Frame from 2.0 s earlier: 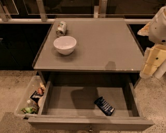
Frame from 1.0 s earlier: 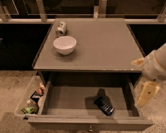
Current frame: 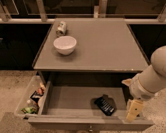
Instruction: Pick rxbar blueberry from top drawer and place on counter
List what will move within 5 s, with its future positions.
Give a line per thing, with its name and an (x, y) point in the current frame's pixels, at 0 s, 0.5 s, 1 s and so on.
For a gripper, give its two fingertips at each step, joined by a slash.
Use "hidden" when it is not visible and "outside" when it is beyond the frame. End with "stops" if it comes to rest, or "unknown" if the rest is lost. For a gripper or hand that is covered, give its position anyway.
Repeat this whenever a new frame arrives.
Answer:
dark blue rxbar snack bar: (104, 106) (104, 106) (104, 106) (104, 106) (104, 106) (104, 107) (105, 108) (105, 110) stops
gray wooden drawer: (91, 103) (91, 103) (91, 103) (91, 103) (91, 103) (91, 103) (91, 104) (91, 107) stops
robot gripper with yellow fingers: (128, 121)/(122, 82) (111, 117)/(108, 82) (104, 115)/(101, 81) (103, 117)/(101, 84) (104, 112)/(103, 81) (104, 114)/(103, 85) (106, 119)/(106, 94) (108, 122)/(109, 97) (108, 121)/(109, 97) (108, 120)/(109, 102) (108, 119)/(110, 105)

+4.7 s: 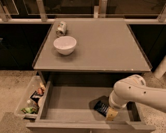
dark blue rxbar snack bar: (104, 110) (104, 110) (104, 110) (105, 104) (108, 91) (112, 82) (116, 78) (122, 75) (124, 60) (122, 46) (122, 43)
robot gripper with yellow fingers: (108, 120)/(109, 104) (108, 119)/(110, 106) (108, 118)/(110, 108) (109, 111)/(110, 103) (112, 98)/(113, 90) (115, 88)/(116, 80) (118, 82)/(119, 75) (124, 75)/(125, 69) (126, 56)/(126, 52) (124, 42)/(125, 38) (125, 38)/(125, 35)

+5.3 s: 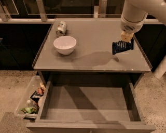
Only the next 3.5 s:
dark blue rxbar snack bar: (123, 46) (124, 52) (124, 57) (124, 58) (124, 58) (124, 59) (124, 59) (118, 98)
robot gripper with yellow fingers: (126, 42)/(126, 38) (127, 49)/(127, 45) (127, 55)/(128, 51) (128, 59)/(129, 55) (128, 59)/(129, 55) (128, 59)/(129, 54) (128, 60)/(129, 52) (123, 69)/(129, 42)

